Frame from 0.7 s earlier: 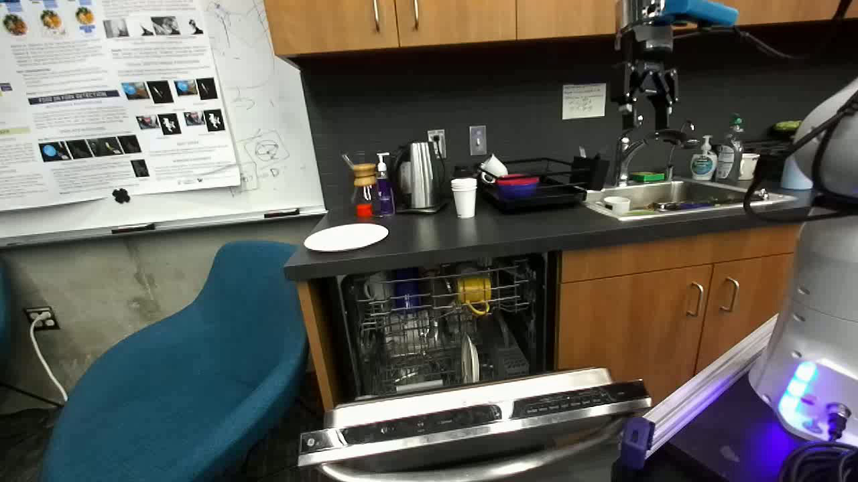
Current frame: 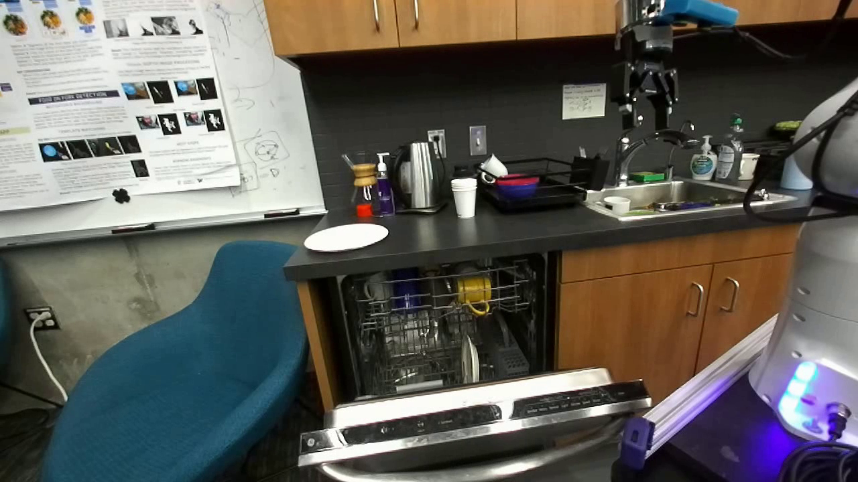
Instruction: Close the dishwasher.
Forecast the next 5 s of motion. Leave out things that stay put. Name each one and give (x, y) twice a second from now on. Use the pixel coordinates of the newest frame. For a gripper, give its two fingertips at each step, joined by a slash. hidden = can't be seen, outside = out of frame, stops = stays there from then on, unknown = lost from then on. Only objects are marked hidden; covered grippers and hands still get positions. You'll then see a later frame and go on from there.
black two-finger gripper: (629, 130)/(662, 130) (637, 151)/(667, 150) (647, 178)/(671, 176) (648, 217)/(665, 212) (634, 263)/(644, 257) (641, 360)/(640, 349) (620, 405)/(617, 391) (584, 422)/(583, 407) (577, 449)/(579, 433) (568, 480)/(577, 468) (538, 481)/(557, 481)

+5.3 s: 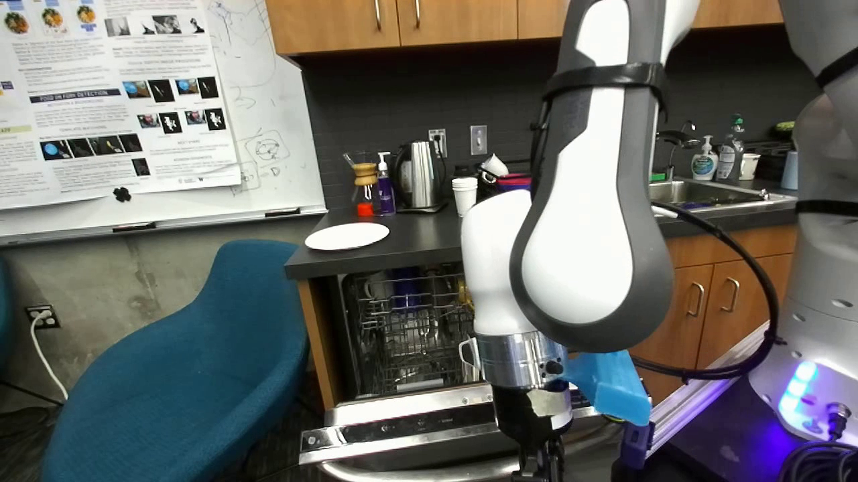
stainless steel dishwasher door: (471, 434) (471, 434) (471, 434) (471, 434) (471, 434) (471, 434) (470, 431) (466, 423) (458, 398) (451, 377) (449, 367)
black two-finger gripper: (532, 481)/(552, 481) (510, 481)/(522, 481) (521, 481)/(532, 481) (524, 481)/(533, 481) (505, 481)/(511, 479) (486, 477)/(493, 460) (480, 462)/(488, 446) (483, 439)/(492, 427) (506, 378)/(511, 368) (524, 320)/(526, 311) (533, 277)/(533, 267)

